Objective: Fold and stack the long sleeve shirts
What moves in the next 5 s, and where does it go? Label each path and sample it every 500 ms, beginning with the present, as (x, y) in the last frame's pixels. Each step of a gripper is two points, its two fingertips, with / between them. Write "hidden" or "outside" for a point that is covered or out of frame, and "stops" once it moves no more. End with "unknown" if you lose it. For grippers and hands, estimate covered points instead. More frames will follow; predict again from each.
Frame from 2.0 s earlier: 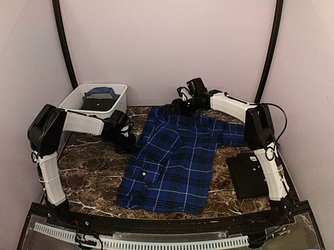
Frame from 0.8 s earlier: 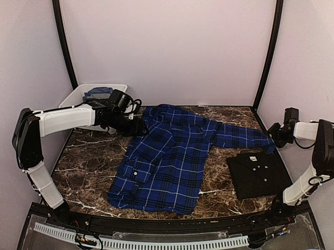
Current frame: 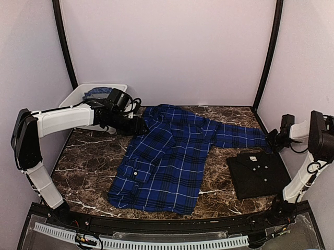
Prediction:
blue plaid long sleeve shirt: (173, 158) (173, 158) (173, 157) (173, 157) (168, 158) (165, 159) stops
robot's left gripper: (138, 133)/(149, 132) (138, 134)/(149, 132) (138, 134)/(149, 132) (138, 134)/(149, 132) (139, 134)/(150, 132) (141, 134)/(152, 131) (143, 135)/(153, 132) (143, 135)/(153, 132) (145, 135)/(155, 132) (156, 143)/(165, 135) (161, 143)/(169, 134)
robot's right gripper: (266, 140)/(269, 145) (266, 141)/(269, 147) (267, 141)/(268, 143) (267, 139)/(267, 139) (228, 118)/(229, 118) (190, 144)/(200, 144) (197, 139)/(207, 140) (196, 142)/(204, 143) (192, 138)/(192, 138) (171, 138)/(171, 137) (165, 143)/(166, 143)

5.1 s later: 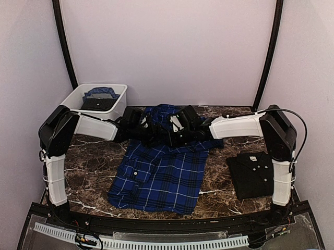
blue plaid long sleeve shirt: (164, 160) (164, 160) (164, 160) (164, 160) (164, 159) (164, 157) (164, 156) (163, 156) (174, 155) (177, 154) (177, 153)
robot's left gripper: (161, 142)/(169, 133) (159, 146)/(168, 137) (157, 150)/(166, 140) (159, 146)/(168, 136) (164, 142)/(165, 141) (159, 118)/(160, 118) (160, 95)/(160, 94) (156, 93)/(156, 93) (158, 91)/(159, 91) (159, 84)/(159, 84) (160, 80)/(160, 80)
robot's right gripper: (164, 143)/(166, 143) (162, 145)/(170, 145) (170, 140)/(178, 140) (172, 142)/(175, 143) (195, 135)/(201, 137) (213, 133)/(221, 136) (209, 140)/(218, 143) (199, 155)/(201, 155) (211, 148)/(215, 149) (208, 172)/(219, 173) (217, 200)/(224, 201)

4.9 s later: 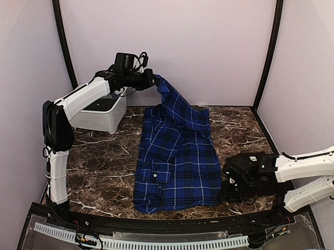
blue plaid long sleeve shirt: (177, 154) (177, 152) (171, 148) (168, 147) (166, 152) (165, 153) (165, 153) (165, 157) (166, 159) stops
robot's left gripper: (160, 82)/(160, 81) (160, 74)/(160, 74) (150, 64)/(150, 64) (135, 62)/(136, 62) (129, 61)/(129, 60) (129, 61)/(129, 61) (132, 65)/(133, 65) (146, 95)/(146, 95) (172, 132)/(172, 132) (175, 159)/(176, 159) (174, 171)/(180, 172)
robot's right gripper: (218, 198)/(225, 200) (217, 197)/(217, 197) (198, 181)/(198, 181) (183, 191)/(183, 191) (177, 192)/(177, 192) (171, 193)/(171, 193) (174, 167)/(184, 167) (187, 131)/(192, 132) (190, 127)/(194, 129) (195, 132)/(199, 134) (196, 134)/(200, 135)

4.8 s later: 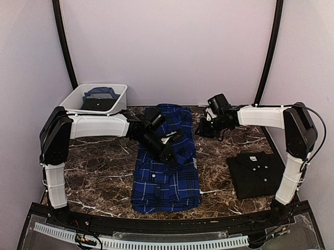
robot's left gripper: (176, 166)/(177, 166) (174, 169)/(182, 171) (148, 139)/(156, 136) (149, 139)/(157, 136) (152, 137)/(157, 135) (155, 134)/(156, 134) (155, 133)/(156, 133) (156, 133)/(156, 132) (155, 131)/(156, 130) (148, 131)/(156, 128) (154, 125)/(158, 123)
robot's right gripper: (195, 133)/(199, 135) (194, 138)/(198, 139) (177, 165)/(182, 163) (173, 184)/(180, 181) (175, 186)/(179, 184) (173, 185)/(178, 182) (174, 188)/(179, 185) (178, 184)/(178, 184) (173, 185)/(174, 184) (170, 151)/(177, 151) (164, 122)/(165, 123)

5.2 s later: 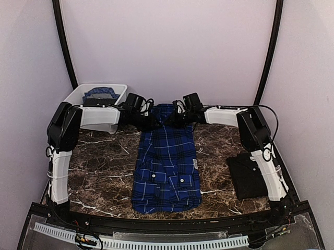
robot's left gripper: (158, 128)/(161, 127) (161, 130)/(164, 129) (161, 123)/(167, 121) (149, 127)/(155, 124) (133, 154)/(139, 152) (131, 160)/(136, 158) (134, 164)/(139, 162) (133, 170)/(140, 168) (132, 173)/(139, 171) (134, 172)/(141, 170) (135, 174)/(142, 172)
robot's right gripper: (164, 123)/(166, 124) (173, 117)/(174, 118) (178, 111)/(180, 115) (177, 105)/(180, 109) (174, 143)/(178, 146) (179, 143)/(183, 145) (187, 157)/(192, 158) (196, 177)/(203, 178) (195, 179)/(202, 181) (194, 178)/(200, 180) (192, 178)/(198, 180)

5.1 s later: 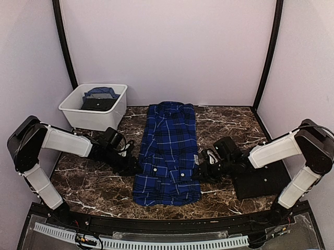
blue plaid long sleeve shirt: (168, 155) (168, 155) (168, 154) (168, 154) (168, 149) (169, 141) (168, 138) (170, 142) stops
robot's left gripper: (136, 174)/(143, 172) (141, 177)/(143, 176) (143, 178)/(143, 178) (146, 168)/(146, 168) (146, 159)/(146, 158) (146, 148)/(146, 148) (146, 149)/(146, 149) (148, 164)/(149, 164) (148, 151)/(148, 150) (144, 152)/(150, 140) (150, 149)/(154, 144)
robot's right gripper: (191, 178)/(197, 181) (192, 180)/(194, 181) (195, 179)/(195, 179) (190, 166)/(190, 166) (191, 158)/(191, 159) (190, 145)/(190, 145) (189, 145)/(189, 145) (197, 156)/(197, 156) (193, 142)/(194, 142) (190, 139)/(199, 145) (196, 145)/(206, 148)

